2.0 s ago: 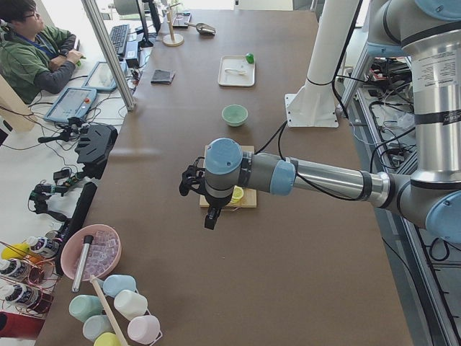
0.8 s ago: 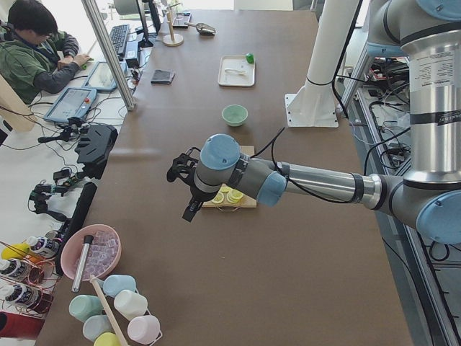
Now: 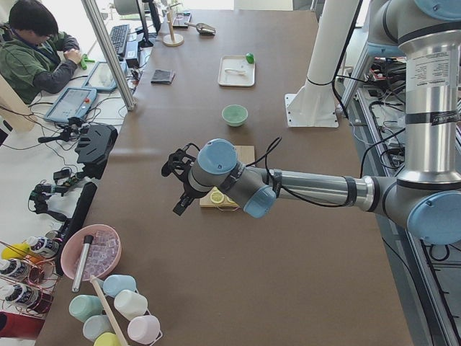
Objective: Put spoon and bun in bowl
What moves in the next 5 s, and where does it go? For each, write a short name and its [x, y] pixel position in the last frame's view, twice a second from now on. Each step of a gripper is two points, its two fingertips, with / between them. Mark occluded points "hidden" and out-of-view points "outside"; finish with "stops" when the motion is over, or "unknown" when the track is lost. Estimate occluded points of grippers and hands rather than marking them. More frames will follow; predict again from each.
white spoon: [236, 71] [236, 71] [236, 71] [236, 71] [236, 71] [236, 71] [236, 72] [239, 84] [239, 94] [240, 105] [236, 109]
robot's left gripper: [179, 208]/[194, 188] [184, 207]/[198, 186] [187, 203]/[199, 182] [187, 202]/[199, 181] [187, 202]/[200, 182] [187, 203]/[200, 182] [187, 203]/[200, 182] [188, 203]/[201, 182] [190, 204]/[203, 183] stops
robot's right gripper: [220, 0]/outside [222, 23]/[222, 18] [225, 50]/[227, 44] [229, 69]/[232, 63] [230, 73]/[232, 68] [230, 73]/[231, 71] [228, 75]/[229, 74] [231, 85]/[232, 83] [232, 99]/[233, 98] [234, 107]/[236, 106] [231, 109]/[233, 108]

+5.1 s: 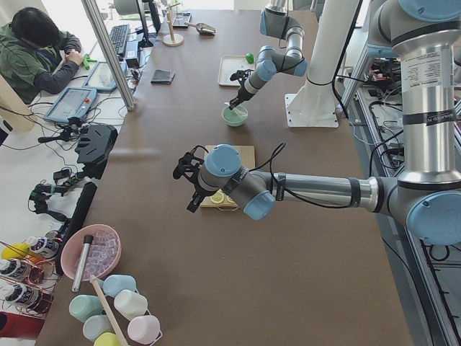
white bun: hidden hidden hidden hidden hidden [232, 153] [234, 136] [235, 123] [237, 121] stops
robot's left gripper: [192, 206]/[205, 185] [193, 205]/[206, 185] [203, 183]/[214, 164] [212, 167]/[222, 151] [220, 163]/[230, 150] [224, 162]/[229, 156] [224, 146]/[225, 144] [225, 114]/[226, 113] [229, 111]/[232, 104] [228, 118]/[234, 104] [210, 144]/[219, 130]
robot's right gripper: [230, 109]/[232, 108] [222, 108]/[231, 103] [218, 92]/[226, 85] [218, 66]/[222, 58] [219, 49]/[219, 42] [218, 46]/[218, 39] [218, 46]/[218, 39] [218, 46]/[218, 39] [218, 46]/[218, 39] [218, 46]/[218, 38] [218, 33]/[216, 25]

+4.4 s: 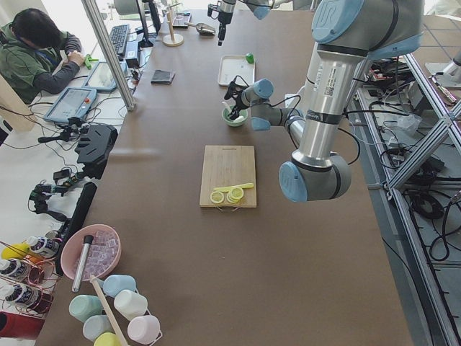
robot's left gripper: [229, 116]/[235, 102] [213, 140]/[221, 126] [197, 176]/[210, 162] [191, 220]/[208, 202] [206, 271]/[220, 247] [211, 260]/[218, 234] [216, 259]/[223, 232] [213, 253]/[221, 227] stops
robot's right gripper: [218, 46]/[218, 39] [218, 36]/[216, 28] [222, 13]/[219, 6] [233, 7]/outside [235, 11]/[233, 4] [237, 11]/[235, 5] [237, 10]/[236, 4] stops

